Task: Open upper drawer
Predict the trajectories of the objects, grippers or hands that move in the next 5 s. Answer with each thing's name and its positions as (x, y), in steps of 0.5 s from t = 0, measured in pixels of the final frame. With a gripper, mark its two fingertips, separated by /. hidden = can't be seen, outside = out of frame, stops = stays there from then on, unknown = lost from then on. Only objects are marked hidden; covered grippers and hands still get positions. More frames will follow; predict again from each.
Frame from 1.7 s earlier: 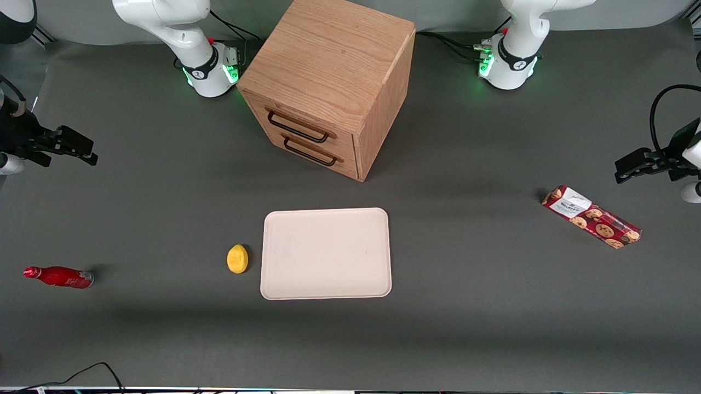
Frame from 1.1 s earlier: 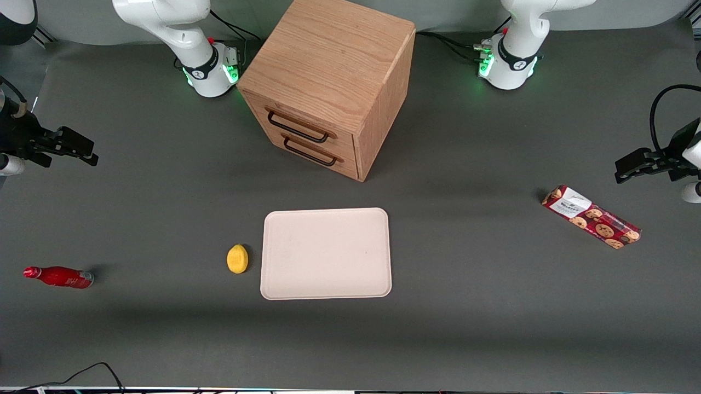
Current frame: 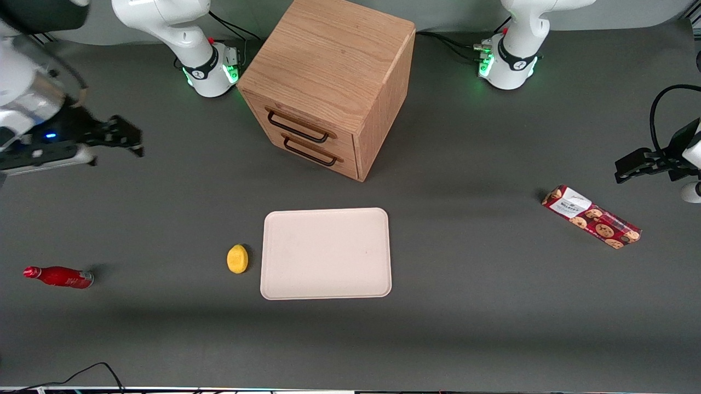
gripper: (98, 162)/(141, 154) (182, 144)/(222, 125) (246, 129)/(279, 106) (261, 126)/(291, 102) (264, 141)/(291, 118) (269, 149)/(293, 125) (271, 150)/(294, 127) (275, 151)/(298, 127) (276, 153)/(298, 130) (274, 158)/(296, 135) (272, 167)/(293, 143)

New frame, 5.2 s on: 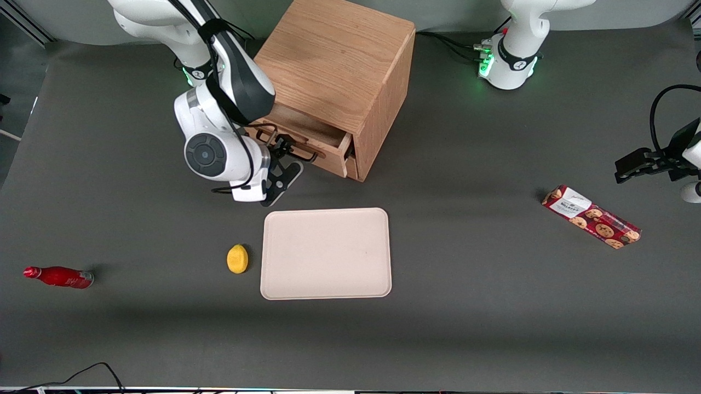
wooden upper drawer with black handle: (311, 109) (307, 119) (303, 127) (298, 135) (293, 143) (288, 152) (283, 162) (278, 168) stops
gripper: (268, 174)/(289, 149) (262, 185)/(283, 160) (256, 194)/(276, 168) (251, 205)/(271, 179) (243, 217)/(263, 190) (235, 228)/(255, 201) (224, 238)/(244, 211) (219, 245)/(238, 217) (217, 249)/(236, 221) (215, 251)/(234, 222) (186, 250)/(211, 218)

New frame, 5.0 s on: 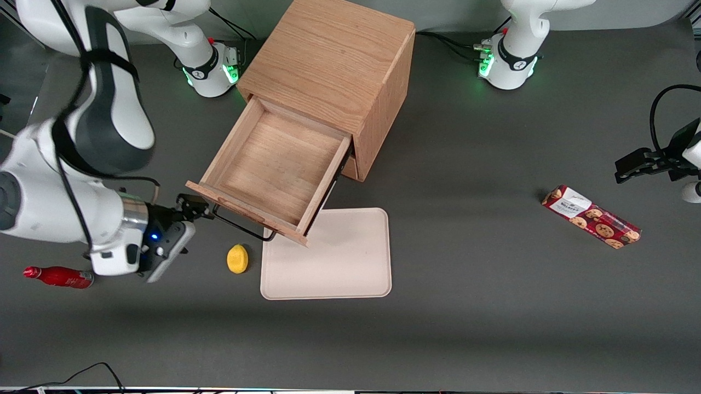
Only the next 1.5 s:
gripper: (187, 250)/(211, 219) (115, 206)/(155, 186) (82, 171)/(125, 163) (56, 170)/(100, 166)

